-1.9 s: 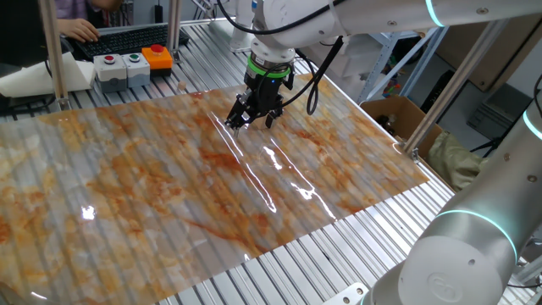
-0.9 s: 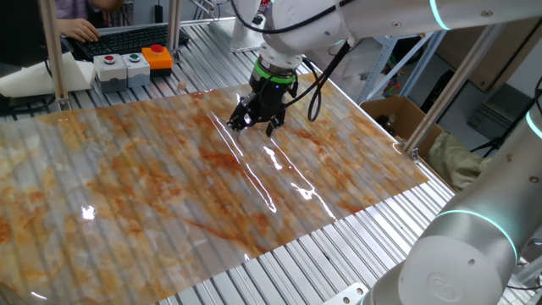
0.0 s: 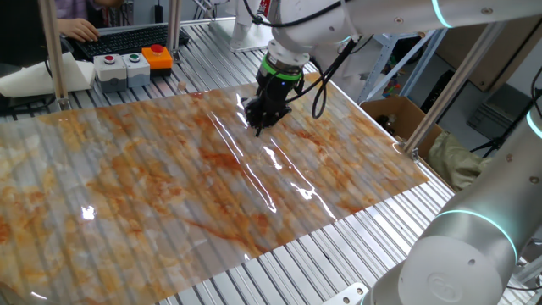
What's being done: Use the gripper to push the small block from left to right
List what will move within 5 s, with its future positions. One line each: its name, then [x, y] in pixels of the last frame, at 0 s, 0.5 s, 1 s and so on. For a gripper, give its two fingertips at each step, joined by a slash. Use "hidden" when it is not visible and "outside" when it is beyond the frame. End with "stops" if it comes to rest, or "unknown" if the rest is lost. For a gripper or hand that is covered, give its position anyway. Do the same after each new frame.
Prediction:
gripper: [250, 136]/[258, 136] [257, 128]/[257, 128] [260, 118]/[260, 118] [260, 107]/[260, 107] [261, 96]/[261, 96] [263, 88]/[263, 88] [263, 94]/[263, 94] stops

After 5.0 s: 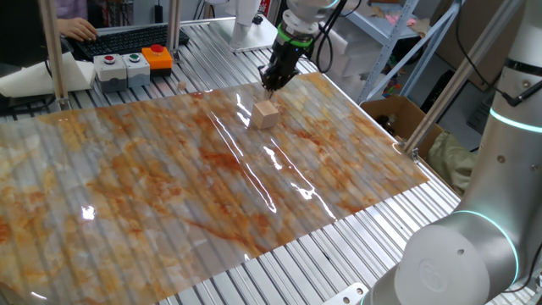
gripper: [266, 97]/[266, 97] [266, 97]/[266, 97] [266, 97]/[266, 97] [266, 97]/[266, 97] [267, 98]/[267, 98] [266, 95]/[266, 95] [265, 85]/[265, 85] [269, 82]/[269, 82] [274, 78]/[274, 78] stops

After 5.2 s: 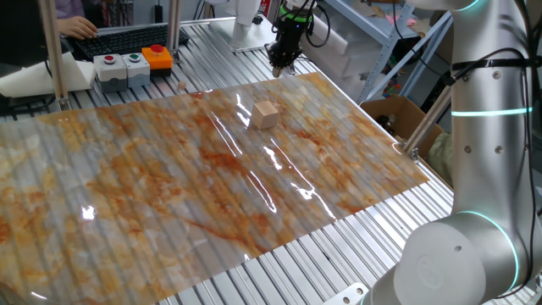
gripper: [275, 76]/[275, 76] [275, 78]/[275, 78] [279, 79]/[279, 79] [281, 82]/[281, 82] [283, 86]/[283, 86] [283, 90]/[283, 90] stops

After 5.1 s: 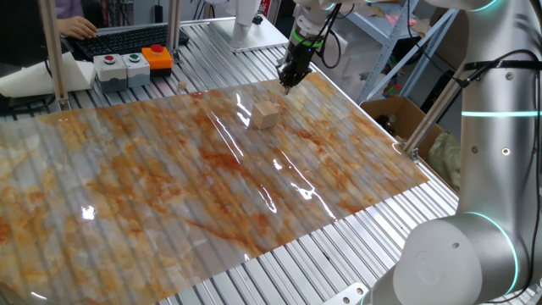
gripper: [284, 94]/[284, 94] [284, 94]/[284, 94] [283, 93]/[283, 93] [280, 97]/[280, 97] [277, 99]/[277, 99] [276, 103]/[276, 103] [275, 105]/[275, 105] [275, 109]/[275, 109] [275, 112]/[275, 112] stops

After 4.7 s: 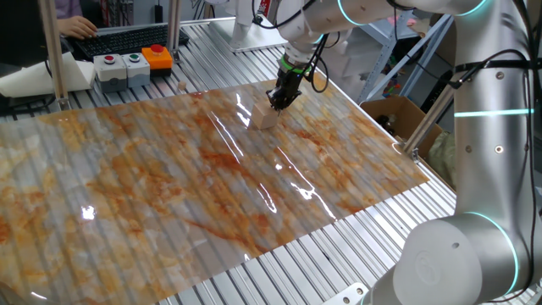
small wooden block: [265, 114] [263, 115] [260, 116] [256, 117] [255, 117] [254, 117] [249, 118] [244, 119] [238, 120] stops
gripper: [275, 115]/[275, 115] [273, 115]/[273, 115] [270, 115]/[270, 115] [268, 117]/[268, 117] [266, 117]/[266, 117] [264, 113]/[264, 113] [261, 114]/[261, 114] [257, 116]/[257, 116] [252, 119]/[252, 119] [250, 118]/[250, 118] [247, 118]/[247, 118]

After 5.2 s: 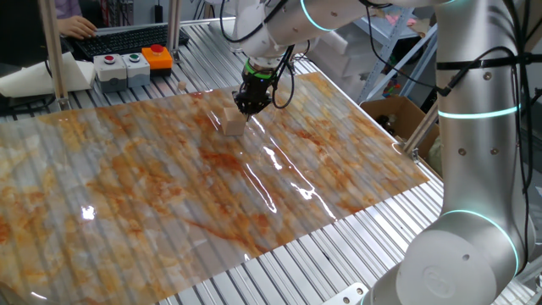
small wooden block: [233, 121] [232, 121] [232, 121] [232, 121] [230, 121] [226, 122] [220, 122] [209, 124] [202, 124] [197, 123] [192, 121]
gripper: [245, 119]/[245, 119] [244, 120]/[244, 120] [243, 120]/[243, 120] [244, 120]/[244, 120] [244, 120]/[244, 120] [243, 120]/[243, 120] [234, 122]/[234, 122] [221, 126]/[221, 126] [211, 131]/[211, 131] [209, 123]/[209, 123] [206, 120]/[206, 120]

